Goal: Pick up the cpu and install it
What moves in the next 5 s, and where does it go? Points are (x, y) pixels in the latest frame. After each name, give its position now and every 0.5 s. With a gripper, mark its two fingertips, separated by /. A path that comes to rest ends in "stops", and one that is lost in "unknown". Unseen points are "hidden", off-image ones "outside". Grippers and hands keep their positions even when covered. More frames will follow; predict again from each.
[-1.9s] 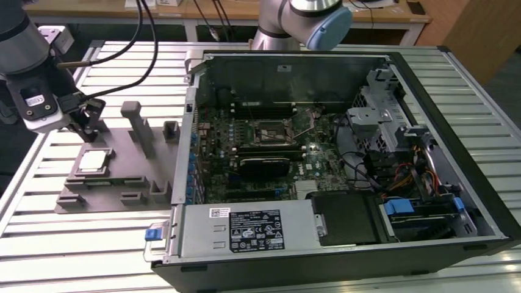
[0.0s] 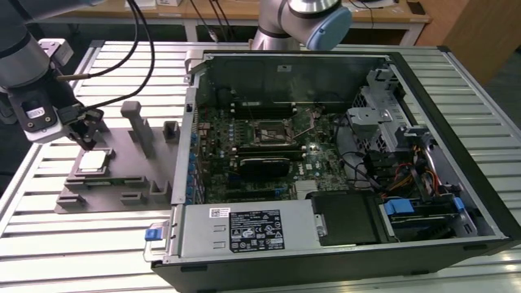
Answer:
gripper: (97, 149)/(96, 149) (96, 152)/(96, 152) (96, 154)/(96, 154) (97, 156)/(97, 156) (97, 158)/(97, 158) (98, 160)/(98, 160) (98, 160)/(97, 160) (100, 160)/(95, 160) (104, 160)/(91, 160) (109, 160)/(85, 159) (110, 160)/(83, 159)

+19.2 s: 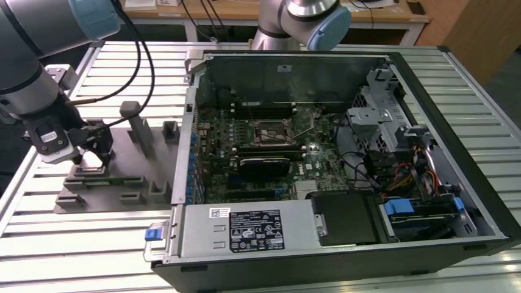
silver square CPU: (92, 161) (92, 161) (92, 161) (92, 161) (92, 161) (91, 159) (89, 157) (87, 155) (84, 150) (80, 145) (76, 139)
gripper: (111, 162)/(87, 163) (112, 162)/(87, 163) (111, 162)/(87, 163) (111, 162)/(86, 163) (111, 162)/(87, 163) (110, 162)/(88, 163) (109, 162)/(88, 162) (106, 157)/(85, 158) (103, 153)/(81, 154) (100, 148)/(77, 149) (97, 143)/(73, 144)

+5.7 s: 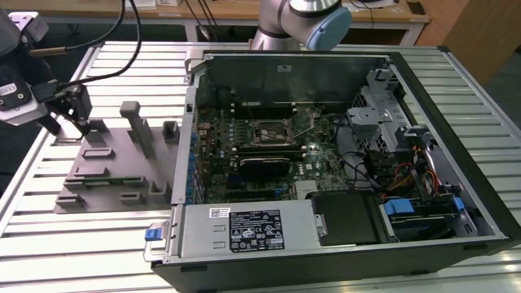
silver square CPU: (69, 130) (64, 123) (59, 117) (53, 109) (47, 101) (40, 93) (34, 86) (28, 79) (22, 71) (17, 61) (13, 54)
gripper: (92, 135)/(68, 135) (87, 128)/(63, 129) (83, 121)/(57, 122) (78, 114)/(52, 115) (73, 107)/(46, 108) (68, 100)/(40, 100) (63, 93)/(35, 93) (59, 86)/(30, 87) (55, 79)/(24, 80) (49, 71)/(18, 72) (45, 63)/(13, 64)

